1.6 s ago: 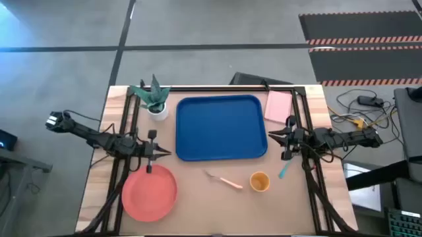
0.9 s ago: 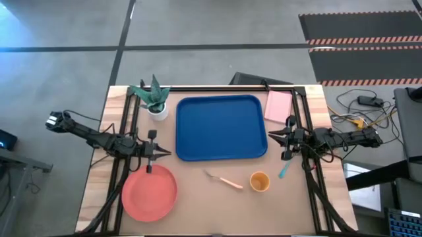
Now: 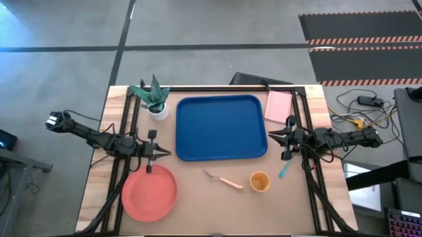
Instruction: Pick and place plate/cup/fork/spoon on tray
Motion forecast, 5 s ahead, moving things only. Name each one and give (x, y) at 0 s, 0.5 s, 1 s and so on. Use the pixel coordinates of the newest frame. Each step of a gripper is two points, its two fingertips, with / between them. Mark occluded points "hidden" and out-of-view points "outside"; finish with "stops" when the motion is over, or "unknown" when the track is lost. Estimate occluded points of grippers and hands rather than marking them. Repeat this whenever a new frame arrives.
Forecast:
robot's left gripper: (170, 154)/(170, 154) (170, 154)/(170, 154) (170, 154)/(170, 154) (171, 152)/(171, 153) (171, 152)/(171, 152) (171, 150)/(171, 151) (160, 139)/(160, 139) (161, 139)/(161, 139) (173, 138)/(173, 138) (184, 141)/(184, 141) (197, 152)/(197, 152)
robot's right gripper: (269, 135)/(269, 134) (269, 135)/(269, 134) (269, 135)/(269, 134) (269, 135)/(269, 134) (270, 134)/(270, 133) (271, 132)/(271, 131) (279, 127)/(279, 126) (281, 125)/(281, 124) (278, 126)/(278, 125) (276, 128)/(276, 127) (280, 125)/(280, 124)

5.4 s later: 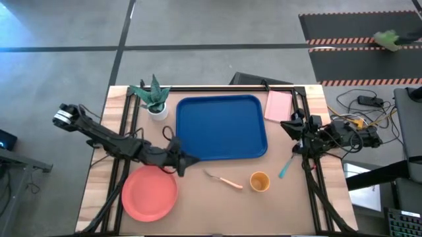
robot's left gripper: (199, 160)/(199, 160) (199, 168)/(199, 168) (194, 181)/(194, 181) (163, 196)/(163, 196) (186, 206)/(186, 206) (179, 214)/(179, 214) (173, 211)/(173, 211) (169, 207)/(174, 209) (167, 204)/(173, 207) (168, 204)/(173, 207) (170, 207)/(171, 207)

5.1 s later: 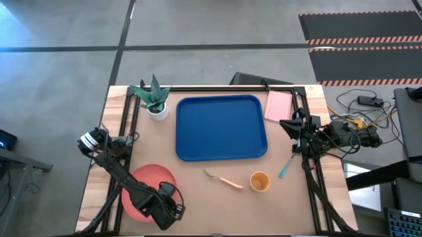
red plate: (150, 193) (157, 194) (168, 192) (186, 184) (200, 174) (208, 144) (203, 127) stops
robot's left gripper: (170, 207)/(171, 207) (175, 215)/(175, 215) (180, 216)/(180, 216) (188, 208)/(188, 208) (195, 200)/(195, 200) (205, 172)/(205, 172) (200, 144)/(200, 144) stops

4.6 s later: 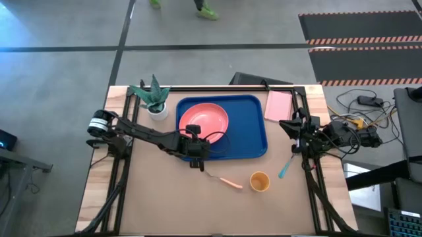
robot's left gripper: (202, 144)/(202, 144) (200, 145)/(200, 145) (201, 143)/(201, 146) (205, 146)/(206, 151) (190, 140)/(191, 146) (184, 137)/(185, 143) stops
robot's right gripper: (279, 124)/(279, 123) (279, 124)/(279, 122) (279, 124)/(279, 122) (278, 129)/(278, 128) (270, 137)/(270, 136) (264, 165)/(264, 164) (265, 192)/(265, 191) (260, 192)/(260, 190) (260, 199)/(259, 189) (259, 196)/(259, 189) (259, 193)/(259, 192)

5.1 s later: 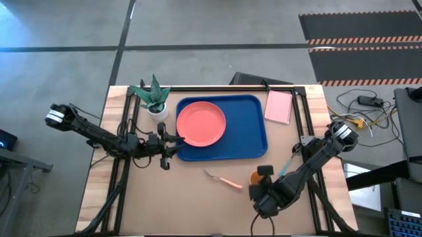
orange cup: (259, 180) (253, 169) (251, 147) (249, 125) (247, 103) (248, 102) stops
robot's right gripper: (258, 192)/(258, 192) (252, 179)/(252, 179) (240, 136)/(240, 136) (244, 105)/(244, 105) (243, 103)/(243, 102) (246, 103)/(246, 103) (246, 100)/(246, 100) (245, 101)/(245, 101) (245, 104)/(246, 104) stops

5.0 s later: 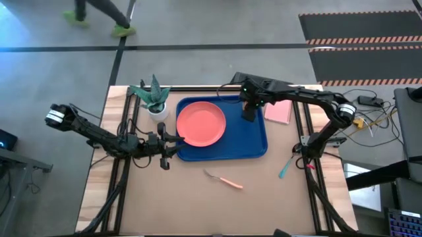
fork with peach handle: (224, 180) (224, 180) (224, 180) (224, 180) (224, 180) (224, 180) (224, 180) (224, 180) (224, 180) (223, 181) (229, 167)
robot's right gripper: (245, 106)/(247, 101) (248, 100)/(251, 96) (253, 117)/(254, 113) (245, 148)/(245, 143) (239, 172)/(239, 168) (240, 188)/(239, 184) (236, 192)/(235, 188) (240, 194)/(239, 186) (235, 193)/(235, 187) (235, 190)/(235, 189) (241, 184)/(241, 182)

